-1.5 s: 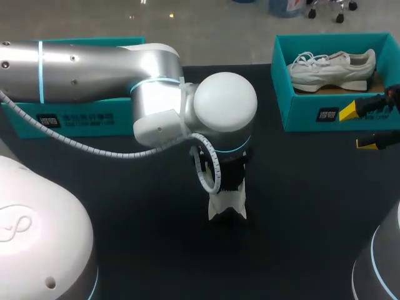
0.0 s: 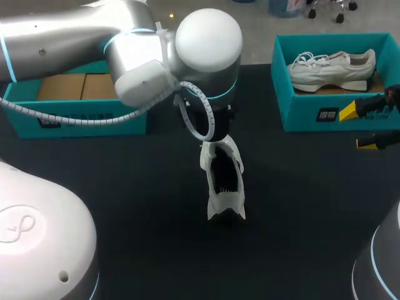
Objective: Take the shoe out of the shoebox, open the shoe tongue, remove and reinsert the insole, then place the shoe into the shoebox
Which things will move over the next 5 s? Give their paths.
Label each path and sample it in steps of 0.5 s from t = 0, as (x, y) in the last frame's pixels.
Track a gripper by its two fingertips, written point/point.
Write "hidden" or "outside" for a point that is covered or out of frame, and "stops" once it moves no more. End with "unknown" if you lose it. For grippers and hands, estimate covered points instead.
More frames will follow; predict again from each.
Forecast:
left gripper: (200, 137)/(228, 133) (202, 138)/(230, 133) (204, 139)/(233, 133) (205, 142)/(234, 136) (203, 145)/(231, 139) (205, 147)/(232, 141) (211, 149)/(235, 144) (218, 137)/(241, 131) (226, 146)/(244, 140) (222, 156)/(234, 151) (223, 159)/(228, 155)

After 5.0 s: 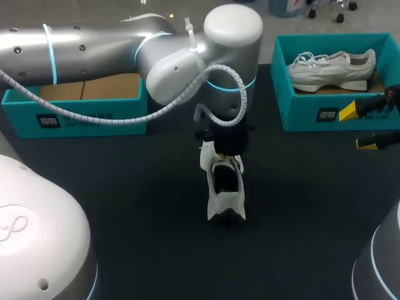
white sneaker with black logo: (223, 178) (223, 178) (223, 178) (223, 178) (223, 178) (223, 178) (223, 178) (223, 178) (223, 178) (220, 168) (216, 159)
left gripper: (223, 159)/(228, 155) (223, 157)/(228, 152) (222, 155)/(228, 149) (223, 156)/(227, 146) (230, 169)/(227, 144) (232, 191)/(227, 157) (230, 213)/(226, 176) (224, 224)/(224, 189) (226, 224)/(225, 196) (226, 211)/(225, 192) (227, 199)/(224, 187)

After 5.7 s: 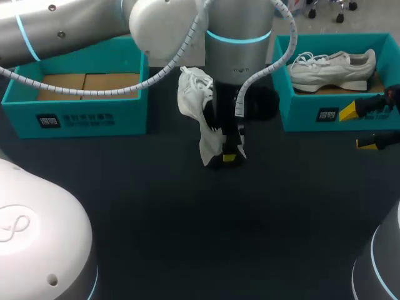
white sneaker with black logo: (212, 116) (212, 111) (189, 100) (140, 95) (75, 89) (26, 82) (5, 71) (9, 61) (20, 55) (30, 48) (39, 44)
left gripper: (229, 161)/(226, 151) (227, 156)/(224, 146) (197, 142)/(196, 132) (136, 133)/(138, 123) (74, 122)/(76, 113) (24, 110)/(27, 101) (3, 97)/(7, 89) (3, 83)/(7, 76) (2, 73)/(7, 66) (1, 63)/(6, 56) (0, 54)/(4, 50)

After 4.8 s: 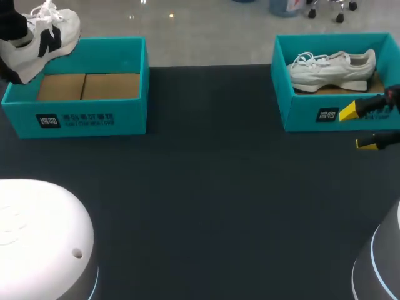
white sneaker with black logo: (36, 44) (47, 48) (54, 60) (58, 64) (62, 66) (69, 71) (77, 84) (81, 97) (83, 101) stops
left gripper: (0, 56)/(6, 51) (0, 52)/(4, 50) (0, 54)/(5, 53) (0, 56)/(8, 55) (1, 59)/(12, 58) (9, 67)/(20, 66) (20, 81)/(31, 80) (26, 95)/(37, 94) (29, 100)/(40, 99) (28, 101)/(45, 100) (24, 95)/(52, 100)

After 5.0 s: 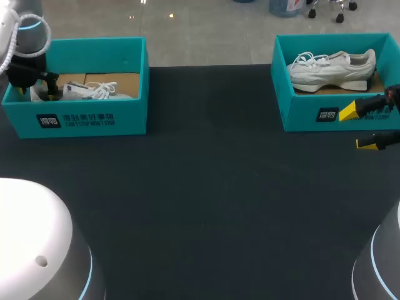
left gripper: (24, 95)/(52, 100) (11, 74)/(46, 77) (4, 58)/(42, 56) (2, 52)/(41, 48) stops
right gripper: (340, 117)/(357, 144) (340, 117)/(357, 144) (340, 117)/(357, 144) (345, 107)/(364, 133) (344, 77)/(370, 98) (335, 56)/(369, 72) (330, 50)/(366, 62) (322, 36)/(358, 47) (325, 33)/(361, 41) (331, 32)/(367, 38) (347, 43)/(383, 44)

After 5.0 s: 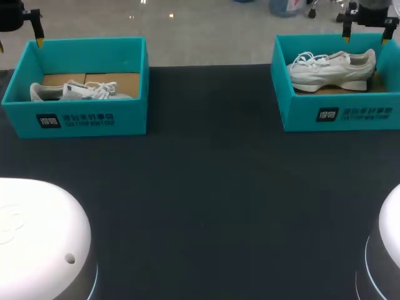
white sneaker: (333, 73) (333, 73) (333, 73) (333, 73) (333, 73) (333, 73) (333, 72) (334, 71) (335, 70) (340, 58) (345, 44)
right gripper: (347, 43)/(383, 44) (350, 44)/(384, 47) (354, 47)/(388, 49) (357, 51)/(391, 51) (357, 59)/(391, 58) (355, 67)/(388, 66) (356, 72)/(387, 71) (363, 71)/(385, 71) (370, 70)/(383, 71) (378, 58)/(387, 59) (386, 44)/(393, 45)

